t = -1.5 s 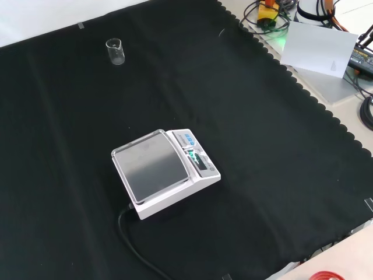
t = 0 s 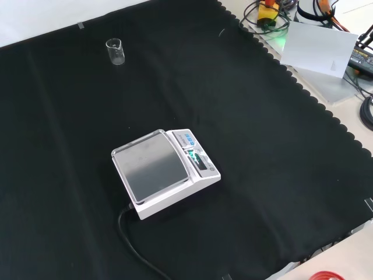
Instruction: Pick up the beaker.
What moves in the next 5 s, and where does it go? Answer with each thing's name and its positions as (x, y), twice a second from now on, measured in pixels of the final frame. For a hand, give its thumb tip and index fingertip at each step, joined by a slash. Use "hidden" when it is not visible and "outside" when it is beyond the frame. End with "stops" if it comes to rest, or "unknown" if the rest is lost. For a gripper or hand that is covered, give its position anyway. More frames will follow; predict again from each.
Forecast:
white robot hand: outside outside outside outside (114, 18)/(88, 6) (115, 26)/(88, 16) (122, 38)/(94, 29) (132, 48)/(103, 40) (132, 52)/(103, 46) (129, 51)/(101, 46) (130, 44)/(101, 37)

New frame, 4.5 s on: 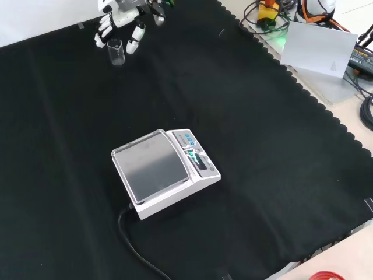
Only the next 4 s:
clear glass beaker: (116, 52) (116, 53) (116, 53) (116, 53) (116, 53) (116, 52) (114, 51) (113, 47) (112, 43)
white robot hand: (129, 51)/(101, 46) (130, 44)/(101, 37) (128, 48)/(99, 43) (126, 52)/(99, 49) (127, 55)/(103, 54) (123, 56)/(105, 56) (121, 54)/(104, 54) (121, 51)/(103, 50) (121, 47)/(103, 45)

